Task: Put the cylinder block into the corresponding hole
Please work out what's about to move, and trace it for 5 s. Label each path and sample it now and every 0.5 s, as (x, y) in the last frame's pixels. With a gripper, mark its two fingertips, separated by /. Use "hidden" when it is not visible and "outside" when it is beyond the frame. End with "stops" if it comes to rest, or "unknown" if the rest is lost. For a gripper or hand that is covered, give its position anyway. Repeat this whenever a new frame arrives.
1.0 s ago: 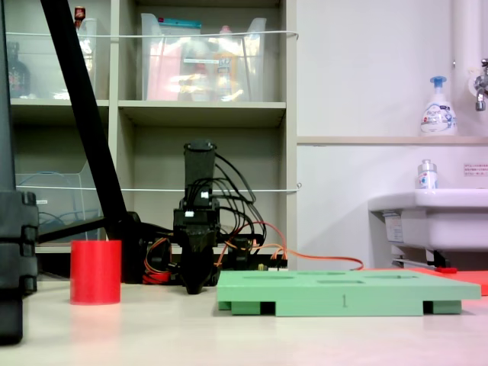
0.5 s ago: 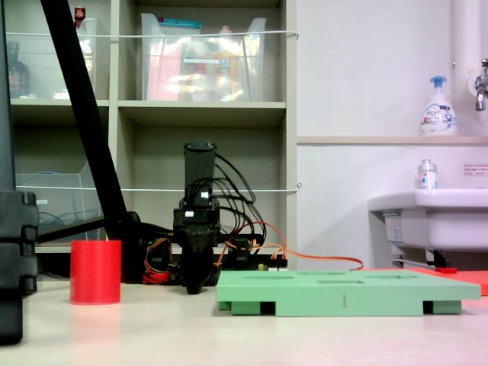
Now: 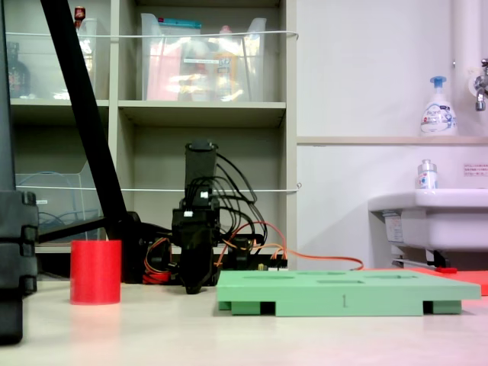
red cylinder block: (95, 272) (95, 272) (95, 272) (95, 272) (95, 272) (85, 273) (76, 274) (88, 274) (163, 194) (219, 202) (257, 237)
gripper: (201, 326)/(199, 302) (165, 280)/(188, 236) (140, 281)/(183, 216) (134, 322)/(173, 258) (97, 331)/(134, 260) (68, 351)/(108, 280) (62, 335)/(91, 286) (72, 332)/(103, 283) (173, 221)/(210, 175) (219, 248)/(254, 205) (244, 295)/(283, 252)

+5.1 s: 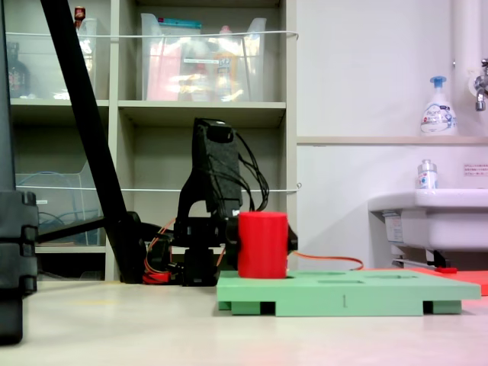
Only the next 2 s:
red cylinder block: (263, 246) (269, 260) (267, 269) stops
gripper: (246, 298)/(285, 255) (251, 316)/(291, 274) (220, 321)/(270, 271) (208, 274)/(227, 234) (207, 321)/(210, 293)

